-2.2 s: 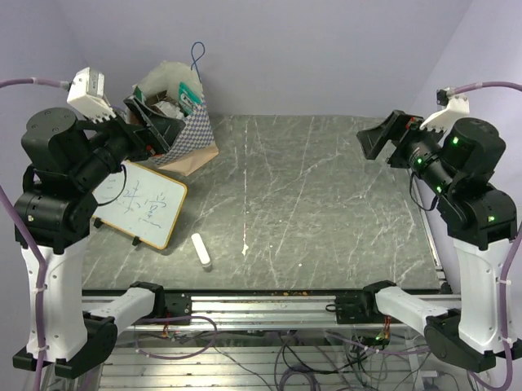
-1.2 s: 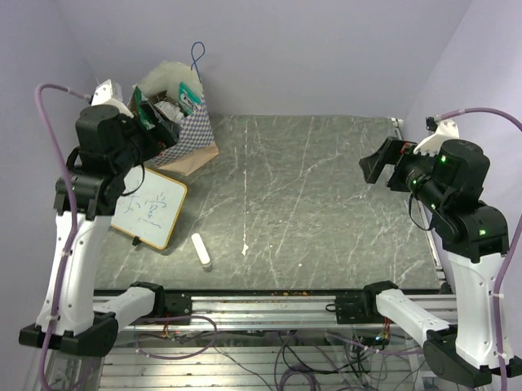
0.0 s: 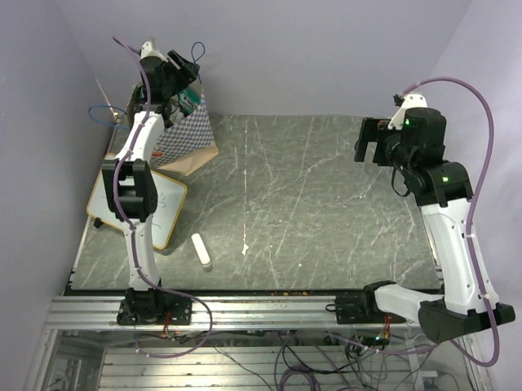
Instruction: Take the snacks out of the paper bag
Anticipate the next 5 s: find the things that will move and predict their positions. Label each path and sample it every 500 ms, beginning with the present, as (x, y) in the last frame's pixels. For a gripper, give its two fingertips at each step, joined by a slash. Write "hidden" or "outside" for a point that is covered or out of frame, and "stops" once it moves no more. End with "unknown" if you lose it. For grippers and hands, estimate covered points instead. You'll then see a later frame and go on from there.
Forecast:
checkered paper bag: (173, 121) (173, 121) (173, 121) (179, 126) (204, 135) (242, 149) (251, 153) stops
green chip bag: (144, 112) (144, 112) (145, 113) (152, 113) (183, 112) (226, 125) (234, 132) hidden (235, 132) stops
brown Kettle chip bag: (166, 110) (166, 110) (166, 111) (173, 112) (194, 112) hidden hidden hidden (265, 143) stops
teal snack packet: (189, 99) (189, 99) (191, 100) (196, 106) hidden hidden hidden hidden (294, 150) stops
robot's left gripper: (189, 76)/(201, 67) (199, 68)/(203, 65) (206, 68)/(206, 68) (230, 82)/(230, 82) (265, 107)/(265, 107) (309, 141)/(309, 141) (305, 145)/(320, 145) (218, 117)/(241, 110) (159, 108)/(177, 94) (198, 115)/(205, 108) (211, 92)/(212, 90)
robot's right gripper: (357, 145)/(392, 146) (348, 146)/(383, 146) (345, 144)/(378, 145) (345, 154)/(377, 155) (345, 165)/(377, 167) (355, 187)/(387, 190) (360, 203)/(391, 206) (345, 183)/(374, 188) (306, 153)/(332, 156) (297, 145)/(321, 146) (287, 136)/(307, 137)

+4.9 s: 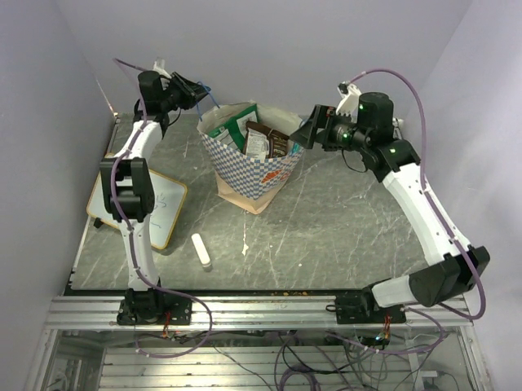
checkered paper bag: (252, 153) (252, 153) (252, 153) (252, 153) (252, 153) (252, 153) (252, 153) (252, 153) (252, 152) (238, 145) (241, 150)
green chip bag: (235, 132) (235, 132) (235, 132) (233, 132) (233, 132) (233, 132) (233, 132) (234, 132) (246, 134) (235, 133) (237, 138)
brown Kettle chip bag: (265, 143) (265, 143) (265, 143) (265, 143) (265, 143) (265, 143) (265, 143) (265, 144) (267, 146) (248, 145) (253, 151)
teal snack packet: (294, 150) (294, 150) (294, 150) (294, 150) (294, 150) (294, 150) (294, 150) (294, 150) hidden (274, 159) (272, 170)
robot's left gripper: (209, 93)/(211, 90) (211, 86)/(211, 86) (208, 91)/(208, 91) (209, 97)/(209, 97) (212, 101)/(213, 101) (213, 103)/(217, 100) (216, 99)/(219, 98) (217, 92)/(217, 92) (213, 68)/(213, 68) (215, 53)/(215, 53) (223, 64)/(223, 64)
robot's right gripper: (291, 137)/(312, 138) (283, 144)/(304, 145) (281, 137)/(301, 137) (273, 127)/(289, 128) (268, 129)/(269, 129) (284, 122)/(285, 122) (284, 123)/(285, 123) (288, 130)/(289, 130) (279, 141)/(280, 141) (262, 143)/(263, 143) (281, 170)/(287, 170)

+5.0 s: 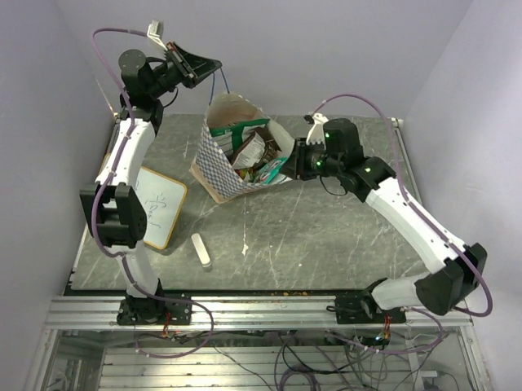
green chip bag: (237, 138) (239, 137) (242, 140) (240, 144) (240, 146) (240, 147) (241, 139) (266, 120) (348, 124) (363, 144) (363, 164)
brown Kettle chip bag: (253, 151) (255, 151) (257, 154) (258, 156) (258, 158) (259, 159) (259, 161) (263, 165) stops
robot's left gripper: (222, 64)/(222, 64) (229, 70)/(229, 70) (239, 78)/(239, 78) (238, 85)/(238, 85) (239, 88)/(239, 88) (239, 88)/(239, 88) (237, 87)/(237, 87) (226, 84)/(226, 84) (223, 87)/(223, 87) (221, 92)/(221, 92) (219, 91)/(219, 91)
robot's right gripper: (280, 170)/(285, 169) (306, 158)/(330, 148) (276, 151)/(290, 127) (249, 153)/(251, 129) (238, 152)/(238, 128) (238, 141)/(238, 136) (241, 124)/(241, 123) (271, 94)/(272, 93) (360, 86)/(362, 85) (377, 118)/(378, 118) (348, 156)/(349, 156)

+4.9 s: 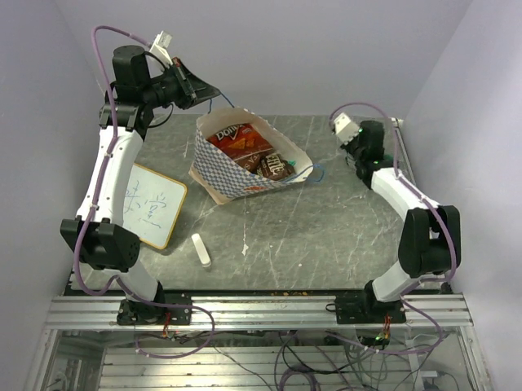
checkered paper bag: (245, 156) (245, 156) (250, 188) (246, 195) (232, 163) (230, 159) (230, 165) stops
green chip bag: (372, 156) (325, 196) (320, 218) stops
red Doritos bag: (241, 147) (241, 147) (249, 185) (249, 188) (238, 161) (233, 152) stops
brown Kettle chip bag: (266, 166) (266, 166) (267, 205) (265, 214) (244, 189) (241, 182) (242, 185) stops
teal snack packet: (281, 171) (281, 171) (287, 206) (282, 221) (259, 202) (254, 194) (255, 199) (256, 199) stops
robot's left gripper: (219, 91)/(219, 91) (219, 91)/(219, 91) (218, 97)/(218, 97) (219, 96)/(219, 96) (227, 66)/(227, 66) (225, 73)/(225, 73) (224, 81)/(224, 81) (223, 81)/(223, 81) (224, 84)/(224, 84) (231, 89)/(231, 89) (231, 89)/(231, 89)
robot's right gripper: (363, 144)/(364, 143) (311, 204)/(313, 202) (297, 233)/(313, 221) (297, 211)/(317, 195) (281, 198)/(300, 180) (282, 193)/(297, 167) (251, 187)/(251, 166) (235, 177)/(235, 163) (238, 170)/(239, 154) (238, 161)/(240, 145) (235, 162)/(237, 146)

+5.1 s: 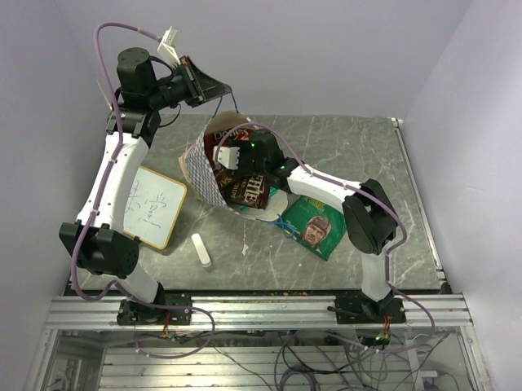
red Doritos bag: (232, 154) (232, 154) (232, 147) (250, 151) (306, 134) (334, 167) (335, 182) (329, 202) (327, 211) (325, 214) (325, 217)
brown Kettle chip bag: (243, 187) (243, 187) (241, 182) (238, 178) (238, 176) (238, 175) (237, 173) (237, 173) (238, 173) (239, 178) (240, 182)
robot's left gripper: (232, 89)/(232, 89) (230, 88)/(230, 88) (223, 86)/(223, 86) (218, 87)/(218, 87) (216, 88)/(216, 88) (214, 89)/(214, 89) (216, 90)/(216, 90) (217, 89)/(217, 89) (218, 94)/(218, 94) (215, 101)/(215, 101) (225, 113)/(225, 113)
robot's right gripper: (235, 163)/(236, 147) (235, 156)/(235, 155) (240, 146)/(241, 145) (262, 147)/(263, 146) (332, 119)/(333, 118) (337, 164)/(338, 163) (336, 171)/(337, 170) (324, 204)/(324, 203) (310, 224)/(316, 216) (300, 234)/(309, 219) (306, 210)/(319, 187)

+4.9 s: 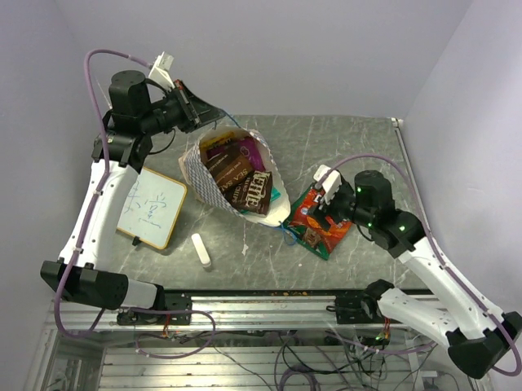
brown Kettle chip bag: (241, 182) (238, 177) (237, 176) (237, 178) (237, 177) (230, 171) (229, 171) (229, 172) (233, 174) (230, 169) (235, 159)
teal snack packet: (264, 201) (262, 202) hidden hidden hidden hidden hidden (258, 193) hidden (258, 193) (257, 191)
robot's left gripper: (224, 113)/(224, 113) (230, 113)/(230, 113) (232, 116)/(232, 116) (232, 120)/(232, 120) (234, 121)/(234, 121) (234, 122)/(234, 122) (234, 122)/(234, 122) (234, 122)/(234, 122) (234, 123)/(234, 123) (234, 121)/(234, 121) (230, 114)/(230, 114)
robot's right gripper: (308, 212)/(322, 190) (266, 206)/(270, 179) (258, 204)/(255, 182) (266, 207)/(258, 185) (260, 204)/(253, 183) (248, 191)/(245, 172) (245, 190)/(243, 168) (246, 190)/(243, 168) (247, 198)/(243, 182) (247, 187)/(246, 184) (250, 169)/(250, 165)

